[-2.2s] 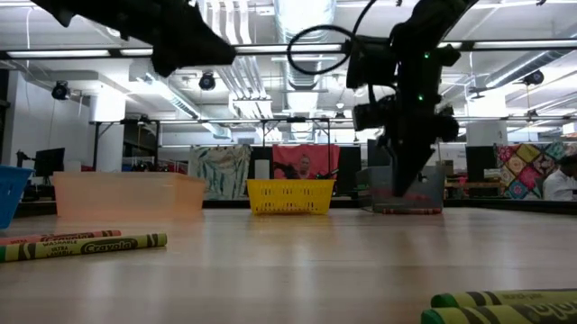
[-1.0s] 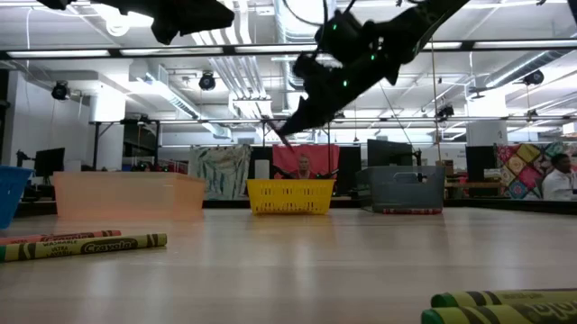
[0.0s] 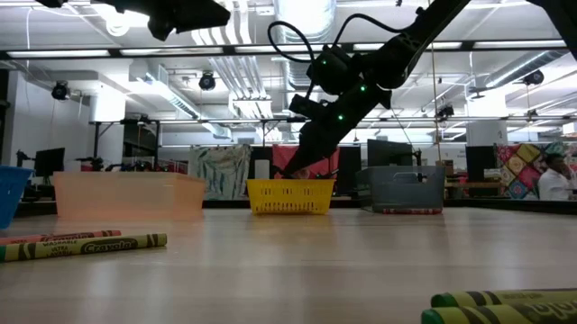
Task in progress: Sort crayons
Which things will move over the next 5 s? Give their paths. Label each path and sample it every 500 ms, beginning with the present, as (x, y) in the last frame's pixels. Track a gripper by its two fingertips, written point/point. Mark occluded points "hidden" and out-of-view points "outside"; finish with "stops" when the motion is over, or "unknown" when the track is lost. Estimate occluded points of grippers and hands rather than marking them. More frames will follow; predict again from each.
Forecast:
red crayon: (288, 177) (285, 204) stops
green crayon: (78, 248) (78, 248) (78, 248) (78, 248) (78, 248) (78, 248) (78, 248) (79, 248) (129, 168) hidden hidden
robot's left gripper: (226, 21)/(228, 17) (221, 50)/(224, 45) (223, 67)/(225, 60) (220, 96)/(223, 91) (195, 116)/(196, 113) (153, 153)/(148, 151) (137, 216)/(127, 225) (121, 252)/(117, 259) (166, 171)/(166, 171) outside outside
robot's right gripper: (287, 170)/(288, 169) (286, 138)/(289, 139) (297, 109)/(298, 111) (314, 85)/(313, 87) (356, 78)/(354, 82) (395, 81)/(391, 86) (418, 67)/(412, 74) (432, 58)/(425, 65) (430, 58)/(422, 64) (363, 36)/(353, 45) outside/(300, 8)

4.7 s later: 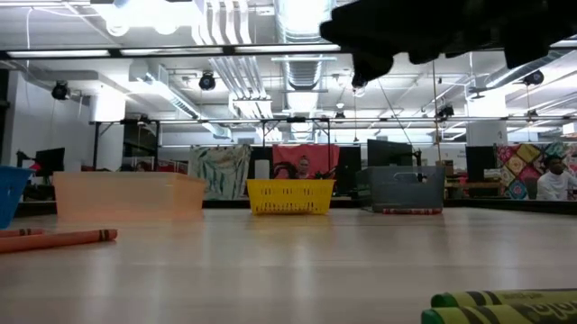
robot's left gripper: outside outside outside outside outside outside (235, 5)/(242, 3) (240, 10)/(246, 7) (244, 21)/(249, 20) (243, 21)/(247, 23) (245, 32)/(250, 34)
robot's right gripper: (337, 24)/(328, 33) outside outside outside (287, 41)/(287, 41) (383, 144)/(384, 144) (404, 184)/(407, 183) (393, 157)/(397, 157) (390, 115)/(393, 117) (436, 170)/(437, 170) (425, 188)/(427, 189)

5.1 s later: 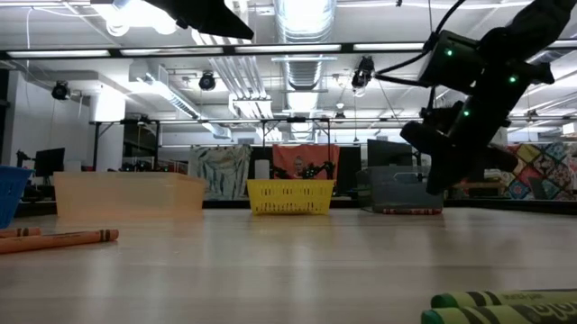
red crayon: (412, 212) (412, 212) (412, 212) (417, 212) (427, 215) (436, 217) (436, 217) (365, 154) (297, 136) (284, 167) (284, 175)
robot's left gripper: (245, 33)/(250, 35) (245, 34)/(250, 37) (244, 34)/(250, 37) (244, 34)/(250, 37) (245, 35)/(250, 37) (244, 35)/(250, 37) (245, 40)/(253, 38) (245, 35)/(252, 30) outside outside outside
robot's right gripper: (429, 191)/(431, 191) (428, 191)/(430, 191) (412, 201)/(414, 201) (406, 207)/(408, 207) (421, 187)/(421, 187) (441, 213)/(435, 211) (449, 238)/(449, 238) (388, 170)/(388, 170) (302, 127)/(302, 127) (288, 171)/(288, 171) (290, 174)/(290, 174)

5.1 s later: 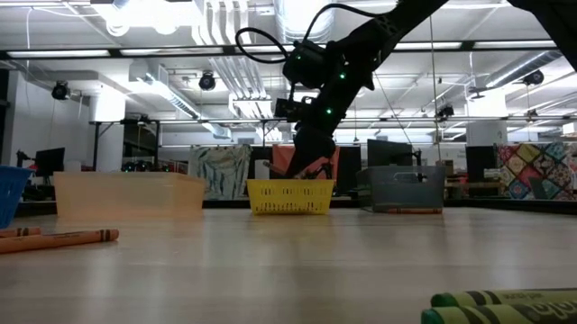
orange crayon: (53, 240) (53, 240) (53, 240) (53, 240) (53, 240) (53, 240) (54, 240) (56, 217) (59, 101) hidden hidden
red crayon: (284, 175) (288, 206) stops
robot's left gripper: outside outside (216, 17)/outside (206, 57)/(211, 31) (169, 116)/(176, 104) (113, 203)/(121, 208) (98, 234)/(105, 245) (112, 231)/(113, 232) (130, 117)/(130, 117) (20, 50)/(20, 50) outside
robot's right gripper: (290, 174)/(290, 174) (289, 172)/(290, 169) (312, 126)/(313, 127) (360, 68)/(357, 73) (374, 37)/(368, 45) (382, 62)/(376, 69) (387, 67)/(381, 74) (388, 68)/(381, 74) (392, 70)/(386, 76) (391, 70)/(385, 76) (386, 67)/(381, 74)

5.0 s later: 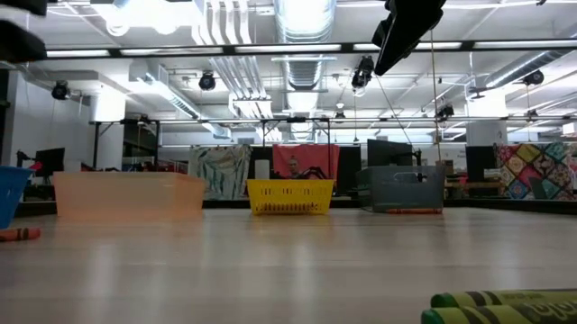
robot's left gripper: outside outside outside (9, 104)/outside (119, 56)/(109, 56) (161, 64)/(155, 65) (170, 113)/(165, 112) (184, 131)/(181, 132) stops
robot's right gripper: (385, 67)/(380, 73) (384, 67)/(380, 73) (383, 67)/(381, 74) (391, 66)/(389, 73) (421, 107)/(419, 110) (457, 153)/(456, 154) (452, 161)/(452, 161) (425, 159)/(428, 159) (434, 188)/(434, 188) (432, 198)/(432, 198) (434, 204)/(434, 204)

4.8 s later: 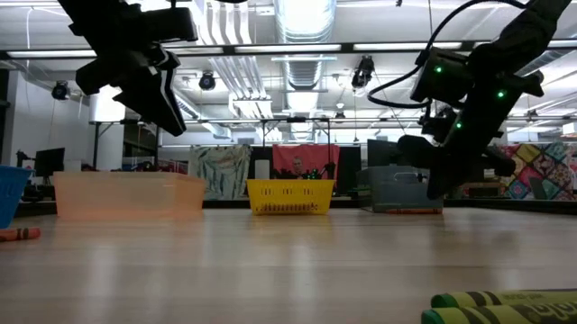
orange crayon: (414, 211) (414, 211) (413, 211) (413, 212) (427, 214) (442, 216) (481, 218) (526, 222) (565, 224) (563, 224) (533, 217)
robot's left gripper: (181, 130)/(179, 133) (182, 129)/(179, 132) (182, 129)/(180, 132) (183, 129)/(180, 132) (183, 129)/(180, 132) (184, 128)/(182, 131) (189, 126)/(188, 128) (191, 125)/(189, 128) (193, 124)/(191, 126) stops
robot's right gripper: (431, 196)/(431, 196) (435, 213)/(435, 213) (426, 200)/(426, 200) (427, 202)/(427, 202) (425, 209)/(425, 209) (430, 185)/(430, 185) (488, 199)/(480, 197) (511, 219)/(496, 216) outside/(564, 202) outside outside/(568, 236)

